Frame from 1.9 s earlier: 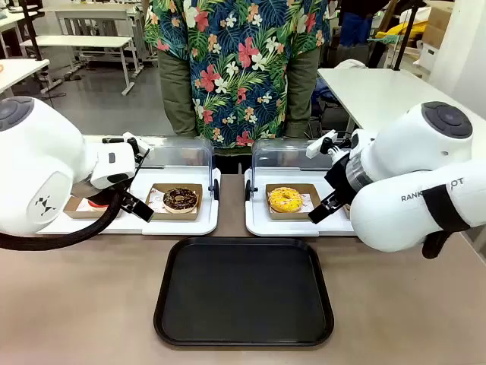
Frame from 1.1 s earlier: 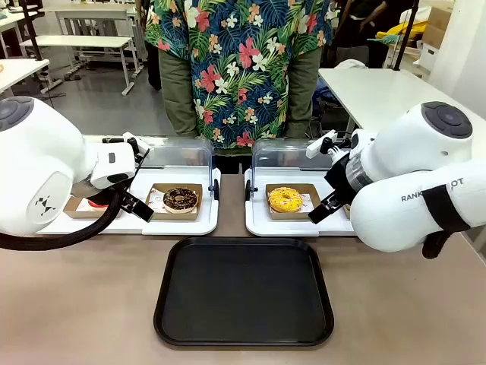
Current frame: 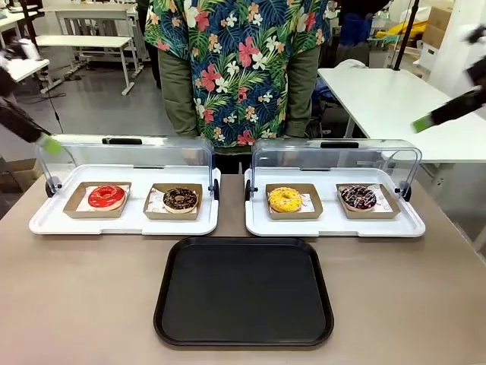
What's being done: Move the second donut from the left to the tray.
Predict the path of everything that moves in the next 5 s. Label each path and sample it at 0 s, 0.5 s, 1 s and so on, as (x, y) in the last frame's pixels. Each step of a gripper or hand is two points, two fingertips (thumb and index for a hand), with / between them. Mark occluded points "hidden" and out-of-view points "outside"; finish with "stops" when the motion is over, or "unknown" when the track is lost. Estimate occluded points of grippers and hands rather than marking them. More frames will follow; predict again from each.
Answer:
robot's left gripper: (60, 151)/(51, 138) outside/(1, 131) outside outside/(6, 143) stops
robot's right gripper: (436, 121)/(415, 128) outside outside outside stops

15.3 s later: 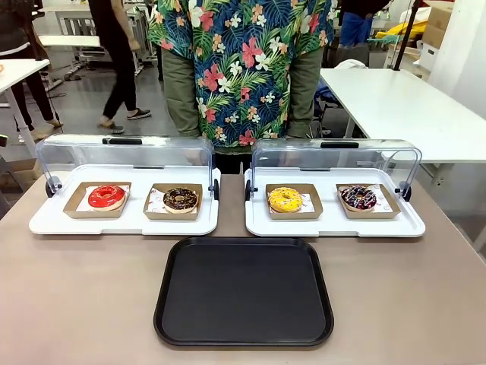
human hand: outside outside outside outside outside outside (183, 109)/(185, 130) (181, 120)/(178, 144) stops
robot's left gripper: outside/(5, 142) outside/(5, 142) outside/(5, 142) outside/(5, 142) outside/(5, 142) outside/(5, 142) outside/(5, 142) outside/(5, 142) outside/(5, 142) outside/(5, 142) (25, 159)/(41, 132)

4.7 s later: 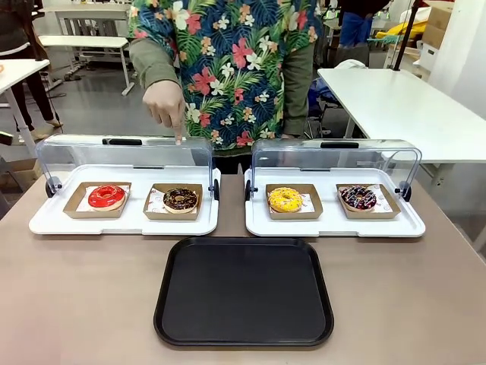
robot's left gripper: outside/(11, 140) (57, 161)/(72, 134) (118, 196)/(128, 170) (145, 212)/(152, 184) (151, 211)/(156, 185) (148, 214)/(155, 188) (151, 217)/(157, 192) (152, 223)/(158, 199) (153, 222)/(157, 205) (155, 221)/(158, 209) (155, 216)/(156, 215)

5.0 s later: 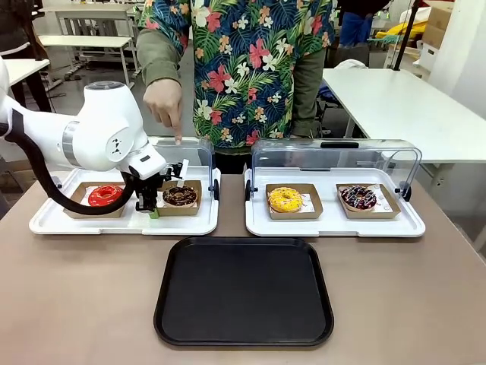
chocolate sprinkle donut in cardboard box: (174, 198) (173, 196) (171, 192) (168, 197) (188, 202) (218, 233) (238, 261) (242, 270) stops
human hand: (180, 118)/(178, 144) (198, 139)/(192, 156) outside outside outside (219, 167)/(212, 175) (220, 166)/(212, 175) (219, 165)/(211, 174) outside outside outside
robot's left gripper: (155, 216)/(156, 215) (155, 214)/(155, 214) (155, 209)/(155, 208) (146, 216)/(146, 215) (168, 227)/(168, 226) (196, 259)/(196, 259) (215, 290)/(215, 289) (218, 299)/(218, 298) (213, 314)/(219, 280) (209, 305)/(214, 274) (200, 288)/(207, 245)

